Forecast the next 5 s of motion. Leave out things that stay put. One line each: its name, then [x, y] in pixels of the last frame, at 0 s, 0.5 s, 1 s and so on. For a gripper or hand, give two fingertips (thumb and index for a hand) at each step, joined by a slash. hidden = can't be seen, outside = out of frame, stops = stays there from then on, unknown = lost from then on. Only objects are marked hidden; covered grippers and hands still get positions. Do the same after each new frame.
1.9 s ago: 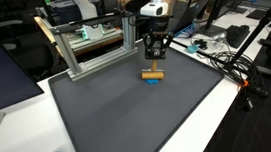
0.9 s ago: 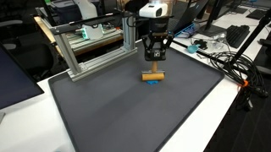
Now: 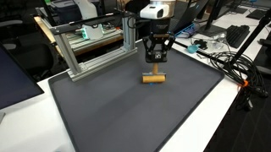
wooden dough roller: [155, 72] [155, 77] [155, 77] [153, 68] [155, 60] [156, 62] [153, 66] [153, 67] stops
gripper: [152, 59]/[161, 59] [153, 63]/[162, 62] [152, 63]/[161, 63] [147, 60]/[157, 60] [151, 45]/[161, 45] [151, 50]/[160, 51] [149, 53]/[158, 55] [149, 55]/[157, 58] [150, 56]/[157, 59] stops

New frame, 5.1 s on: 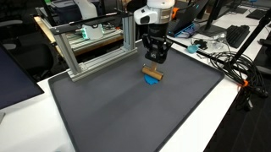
wooden dough roller: [153, 68] [153, 69] [153, 69] [153, 69] [151, 70] [151, 72] [150, 72] [148, 74] [145, 76] [141, 66] [134, 56]
gripper: [151, 56]/[159, 59] [151, 56]/[159, 59] [151, 56]/[159, 58] [150, 57]/[158, 60] [148, 58]/[156, 61] [147, 59]/[155, 62] [146, 60]/[154, 63] [144, 62]/[152, 65] [141, 62]/[150, 65] [136, 52]/[146, 52] [130, 41]/[139, 40]

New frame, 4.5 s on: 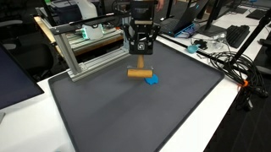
wooden dough roller: [141, 65] [134, 55] [130, 44] [125, 36] [122, 35] [122, 30] [120, 30] [120, 30] stops
hand on the right: [157, 8]/[158, 11] [157, 8]/[158, 11] [155, 8]/[156, 11] [155, 8]/[155, 11] [154, 8]/[154, 11] [154, 8]/[155, 11] [155, 8]/[155, 11] [154, 7]/[154, 10] [153, 7]/[153, 11] stops
gripper: [136, 51]/[146, 51] [129, 40]/[138, 39] [126, 28]/[134, 27] [121, 20]/[128, 19] [118, 21]/[125, 20] [118, 15]/[125, 14] [116, 14]/[123, 13] [115, 16]/[122, 15] [114, 16]/[121, 15] [113, 16]/[120, 14] [112, 15]/[119, 14]

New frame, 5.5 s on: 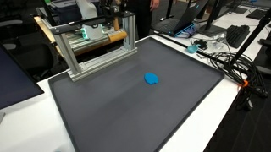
gripper: [111, 15]/[123, 12] [111, 15]/[125, 12] [111, 15]/[124, 14] [111, 15]/[124, 14] [111, 15]/[124, 14] [109, 14]/[122, 14] [108, 12]/[122, 12] [106, 8]/[121, 8] [105, 5]/[120, 6] [104, 1]/[120, 2] outside

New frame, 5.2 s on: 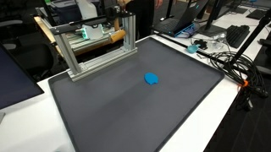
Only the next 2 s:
hand on the right: [155, 6]/[156, 9] [159, 6]/[160, 10] [155, 5]/[156, 8] [146, 3]/[148, 6] [140, 1]/[143, 4]
gripper: outside outside outside [151, 2]/[167, 2] [152, 1]/[168, 1]

